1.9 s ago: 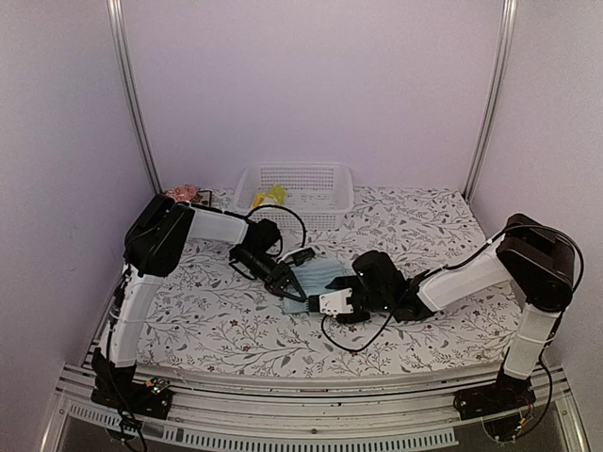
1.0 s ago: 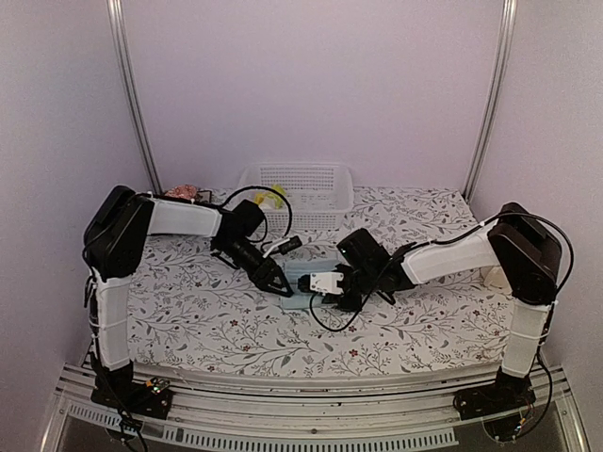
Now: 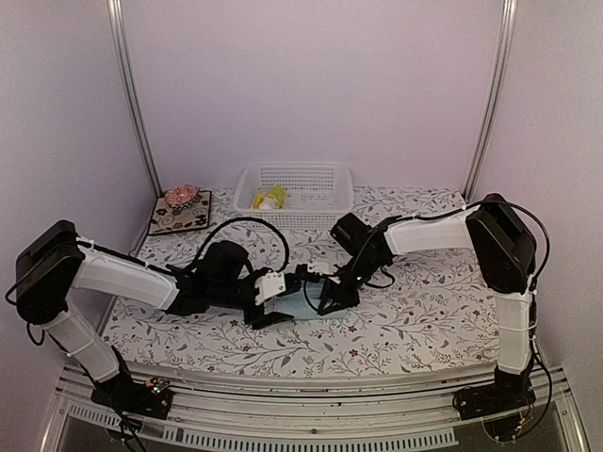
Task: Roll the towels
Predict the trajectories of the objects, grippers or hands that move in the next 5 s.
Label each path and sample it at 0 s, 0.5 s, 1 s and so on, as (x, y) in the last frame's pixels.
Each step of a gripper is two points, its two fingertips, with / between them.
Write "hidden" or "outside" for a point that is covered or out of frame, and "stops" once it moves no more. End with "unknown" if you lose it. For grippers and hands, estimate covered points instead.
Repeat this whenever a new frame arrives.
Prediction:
light blue towel: (311, 300) (312, 304) (315, 304) (322, 305) (328, 300) (328, 297) (327, 296) (325, 295) (322, 294) (321, 297) (319, 299)
robot's left gripper: (288, 288)/(292, 318) (293, 299)/(295, 328) (297, 311)/(298, 323) (307, 316)/(307, 324) (310, 311)/(310, 317) (310, 309)/(310, 311) (308, 307)/(309, 307) (308, 306)/(309, 306) (303, 301)/(307, 301) (276, 293)/(284, 305) (286, 296)/(291, 320)
robot's right gripper: (321, 315)/(321, 311) (321, 319)/(321, 315) (322, 319)/(322, 315) (335, 317)/(337, 303) (353, 317)/(356, 298) (358, 302)/(360, 277) (337, 315)/(336, 288) (333, 313)/(333, 294) (329, 306)/(329, 297) (330, 310)/(330, 302) (329, 312)/(329, 306)

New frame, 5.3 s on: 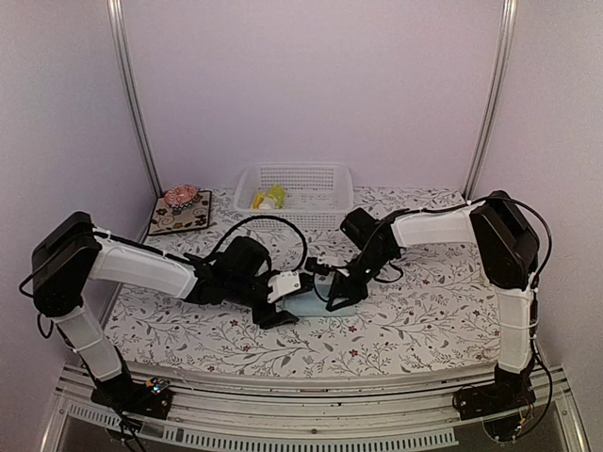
light blue towel: (318, 300) (322, 302) (325, 304) (334, 304) (345, 301) (358, 299) (360, 300) (361, 300) (358, 295) (358, 278) (359, 254)
robot's left gripper: (293, 295)/(297, 321) (304, 296)/(306, 319) (309, 303)/(309, 310) (316, 303)/(317, 308) (322, 302)/(323, 305) (347, 306)/(350, 308) (356, 306)/(359, 307) (358, 306)/(362, 306) (356, 304)/(361, 304) (330, 259)/(344, 259) (331, 231)/(343, 232)
robot's right gripper: (328, 310)/(328, 305) (327, 309)/(328, 304) (329, 309)/(329, 302) (351, 302)/(358, 279) (372, 277)/(395, 257) (379, 289)/(401, 297) (370, 295)/(387, 313) (363, 286)/(375, 302) (365, 291)/(368, 295) (357, 249)/(361, 251) (361, 239)/(363, 238)

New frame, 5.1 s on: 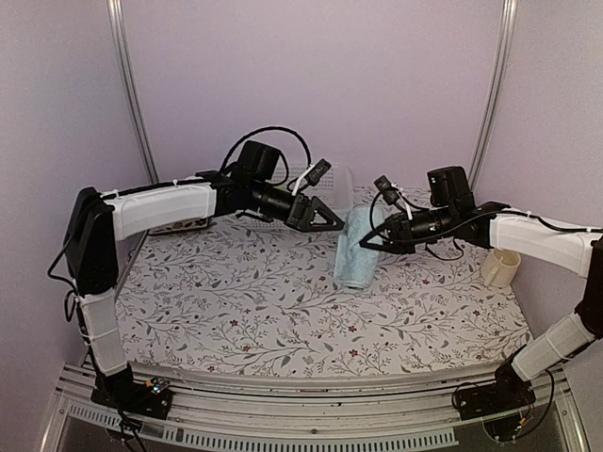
light blue towel: (359, 247) (361, 241) (360, 226) (364, 218) (364, 219) (345, 205) (303, 188) (276, 180) (277, 192) (276, 209) (277, 222)
white plastic basket: (294, 196) (294, 196) (294, 196) (294, 196) (294, 196) (294, 196) (294, 196) (294, 196) (294, 200) (294, 213) (294, 221)
robot's left gripper: (332, 224)/(342, 226) (337, 220)/(337, 228) (359, 236)/(357, 249) (358, 232)/(367, 242) (361, 238)/(365, 242) (341, 218)/(343, 219) (291, 181)/(294, 181) (277, 193)/(280, 192) (277, 216)/(280, 215) (276, 237)/(279, 236) (275, 241)/(279, 239)
robot's right gripper: (361, 242)/(363, 240) (367, 238)/(366, 235) (363, 220)/(363, 217) (363, 213)/(365, 211) (362, 213)/(365, 212) (367, 211)/(387, 209) (382, 222)/(408, 222) (386, 231)/(414, 231) (381, 236)/(409, 236) (378, 240)/(405, 240) (377, 241)/(404, 241)

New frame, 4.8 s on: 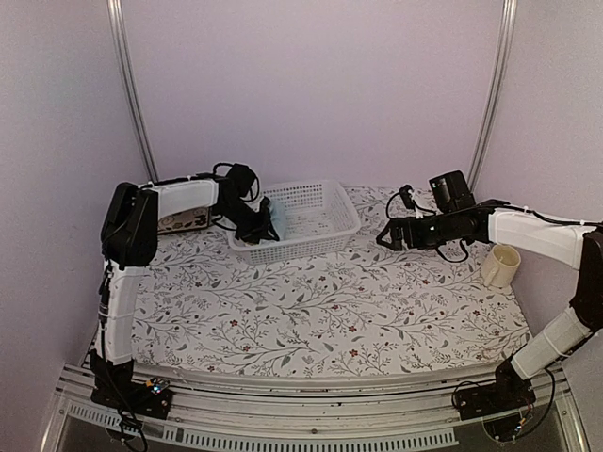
light blue towel: (275, 221) (281, 222) (273, 224) (271, 221) (276, 213) (284, 206) (284, 212) (284, 219) (286, 222) stops
robot's left gripper: (274, 242)/(277, 241) (282, 244)/(285, 242) (274, 242)/(283, 239) (269, 232)/(275, 230) (275, 225)/(280, 223) (298, 213)/(303, 211) (292, 233)/(297, 231) (284, 234)/(289, 232) (288, 238)/(292, 235) (276, 240)/(287, 233) (261, 239)/(287, 225)
robot's right gripper: (378, 240)/(404, 240) (375, 243)/(402, 244) (373, 243)/(399, 243) (372, 242)/(397, 242) stops

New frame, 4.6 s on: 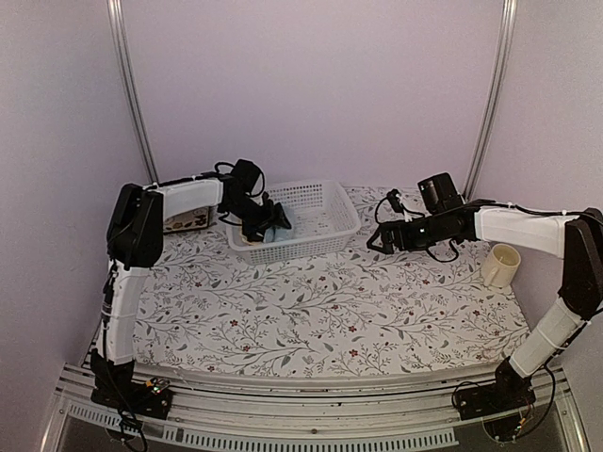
light blue towel: (281, 225) (285, 226) (287, 226) (286, 227) (283, 228) (295, 227) (304, 227) (296, 228) stops
robot's left gripper: (269, 239)/(289, 227) (261, 238)/(287, 225) (263, 200)/(293, 193) (292, 232)/(320, 231) (299, 237)/(311, 236) (305, 234)/(308, 233) (303, 234)/(307, 231) (287, 233)/(292, 230) (274, 244)/(286, 236) (263, 223)/(287, 211) (226, 195)/(256, 189)
robot's right gripper: (368, 245)/(393, 243) (368, 247)/(393, 246) (375, 248)/(404, 244) (390, 246)/(420, 241) (394, 255)/(424, 249) (394, 255)/(423, 250) (387, 252)/(416, 247) (380, 250)/(408, 246) (377, 249)/(406, 245) (376, 246)/(405, 241) (403, 224)/(435, 221)

